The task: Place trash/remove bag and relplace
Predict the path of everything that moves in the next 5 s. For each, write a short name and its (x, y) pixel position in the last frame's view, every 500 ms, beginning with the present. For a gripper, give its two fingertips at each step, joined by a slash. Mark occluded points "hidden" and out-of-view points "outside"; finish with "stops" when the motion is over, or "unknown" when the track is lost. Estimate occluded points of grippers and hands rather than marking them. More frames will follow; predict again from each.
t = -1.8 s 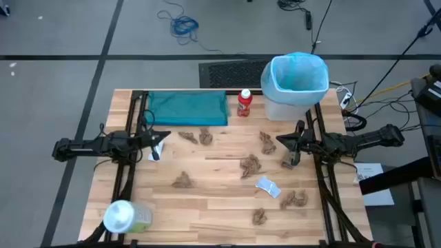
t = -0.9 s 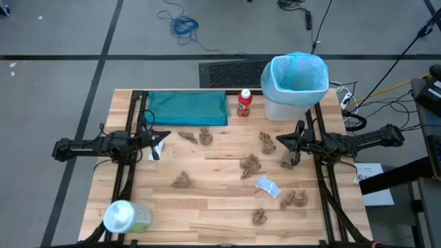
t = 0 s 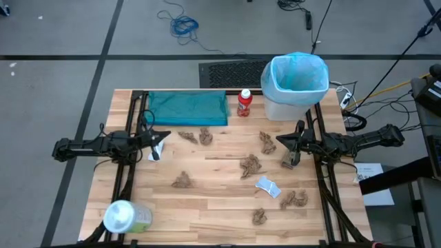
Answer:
robot's right gripper: (276, 137)/(276, 137) (276, 137)/(276, 137) (276, 137)/(276, 137) (275, 138)/(275, 138) (276, 140)/(276, 140) (256, 136)/(256, 136) (241, 105)/(242, 103) (236, 92)/(244, 86) (240, 90)/(249, 84) (240, 96)/(248, 90) (240, 98)/(246, 94)

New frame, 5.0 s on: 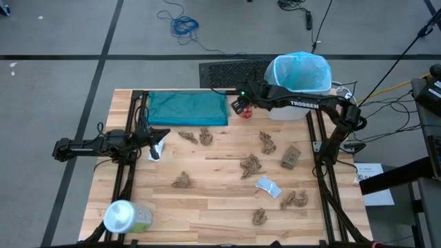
red bottle: (245, 105) (238, 106) (265, 90) (292, 75) (291, 80) (284, 88) hidden hidden hidden hidden hidden
white bin with blue liner: (297, 85) (297, 85) (297, 85) (297, 85) (297, 85) (297, 85) (294, 87) (286, 92) (273, 98) (269, 100) (267, 101)
robot's left gripper: (171, 132)/(171, 132) (171, 132)/(171, 132) (171, 132)/(171, 132) (171, 132)/(171, 132) (171, 132)/(171, 132) (171, 131)/(171, 131) (173, 132)/(173, 132) (174, 132)/(174, 132) (177, 135)/(177, 135) (190, 137)/(190, 137) (203, 140)/(204, 144)
robot's right gripper: (240, 98)/(246, 94) (228, 98)/(232, 93) (252, 59)/(258, 52) (295, 52)/(304, 48) (289, 62)/(304, 55) (282, 67)/(296, 58) (283, 79)/(283, 79) (266, 95)/(266, 95) (250, 103)/(250, 103) (247, 105)/(247, 105) (246, 105)/(246, 105)

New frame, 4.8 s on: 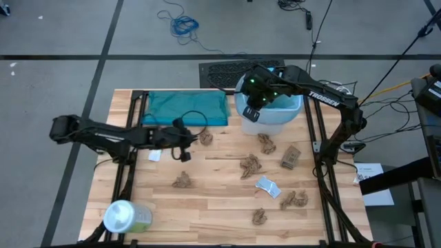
white bin with blue liner: (269, 101) (265, 103) (262, 105) (258, 107) (255, 109) stops
crumpled brown paper ball: (205, 136) (207, 130) (209, 124) (209, 116) (203, 101) (217, 95) (233, 94) hidden hidden hidden hidden
robot's left gripper: (198, 138)/(199, 139) (206, 142)/(207, 148) (209, 137)/(209, 140) (208, 123)/(208, 123) (203, 111)/(203, 111) (220, 107)/(220, 107) (236, 104)/(236, 104) (238, 103)/(238, 103) (243, 99)/(243, 99) (248, 95)/(248, 101) (205, 109)/(205, 110)
robot's right gripper: (246, 105)/(246, 105) (245, 105)/(245, 105) (244, 105)/(244, 105) (236, 114)/(236, 114) (229, 111)/(229, 111) (259, 79)/(260, 79) (283, 75)/(283, 75) (264, 89)/(264, 89) (263, 81)/(263, 81) (263, 79)/(264, 78) (260, 83)/(262, 79)

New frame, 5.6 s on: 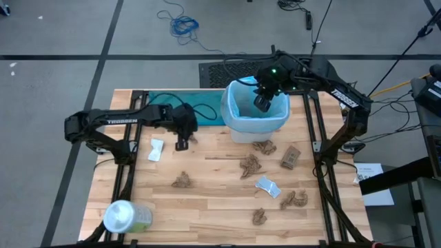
white bin with blue liner: (255, 110) (255, 110) (255, 110) (255, 110) (252, 111) (243, 119) (234, 127) stops
small brown paper scrap: (188, 137) (188, 137) (190, 134) (196, 119) (200, 104) (213, 111) (226, 118) hidden hidden hidden hidden
robot's left gripper: (192, 135)/(192, 135) (186, 133)/(186, 136) (186, 136)/(186, 139) (194, 118)/(194, 118) (202, 103)/(202, 103) (211, 100)/(211, 100) (229, 118)/(228, 122) (230, 109)/(229, 117) (212, 104)/(212, 104) (197, 105)/(197, 105) (171, 123)/(171, 123)
robot's right gripper: (254, 91)/(257, 87) (253, 92)/(256, 87) (254, 92)/(257, 88) (287, 68)/(287, 68) (276, 88)/(276, 88) (259, 101)/(259, 101) (258, 89)/(259, 88) (257, 92)/(261, 86) (272, 96)/(274, 93) (279, 103)/(279, 103) (276, 117)/(276, 117)

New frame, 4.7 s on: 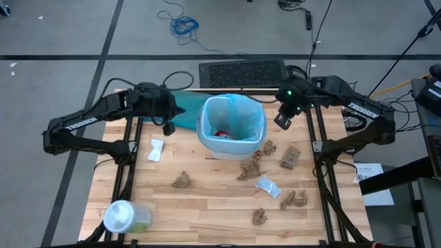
red bottle: (223, 136) (223, 136) (223, 136) (223, 136) (223, 136) (223, 136) (223, 136) (223, 136) (221, 136) (215, 132) (208, 129)
white bin with blue liner: (232, 126) (232, 126) (232, 126) (232, 126) (232, 126) (232, 126) (232, 126) (232, 126) (230, 125) (222, 123) (215, 120)
folded teal bag: (178, 110) (178, 110) (178, 110) (178, 110) (178, 110) (178, 110) (178, 110) (178, 110) (177, 109) (173, 108) (169, 106)
robot's left gripper: (184, 113)/(184, 113) (165, 132)/(165, 132) (164, 144)/(164, 144) (159, 142)/(162, 145) (159, 138)/(163, 142) (153, 142)/(156, 146) (162, 135)/(162, 135) (179, 120)/(179, 120) stops
robot's right gripper: (278, 112)/(278, 112) (273, 119)/(273, 119) (272, 119)/(272, 119) (273, 119)/(273, 119) (273, 119)/(273, 119) (273, 119)/(273, 119) (277, 132)/(277, 132) (272, 148)/(272, 148) (269, 151)/(273, 146) (267, 149)/(273, 144) (269, 152)/(270, 151)

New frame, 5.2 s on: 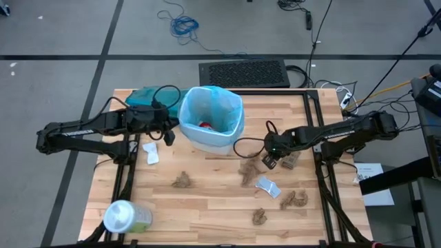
red bottle: (206, 128) (206, 128) (208, 128) (219, 132) stops
white bin with blue liner: (212, 119) (212, 119) (213, 119) (231, 121) stops
twisted brown paper: (262, 154) (253, 133) (228, 99) hidden (220, 130) stops
large crumpled brown paper: (249, 172) (249, 170) (249, 170) (249, 170) (249, 170) (249, 170) (249, 170) (249, 170) (246, 173) (244, 177) (242, 179)
robot's left gripper: (182, 121)/(182, 121) (183, 120)/(183, 120) (186, 121)/(186, 121) (204, 133)/(204, 133) (195, 127)/(195, 127) (185, 123)/(185, 123) stops
robot's right gripper: (268, 154)/(268, 154) (253, 130)/(253, 130) (227, 103)/(227, 102) (228, 113)/(231, 103) (257, 128)/(261, 117) (254, 174)/(259, 164) (256, 160)/(262, 154) (253, 157)/(259, 152) (253, 158)/(257, 155) (249, 168)/(249, 168) (229, 146)/(229, 146)

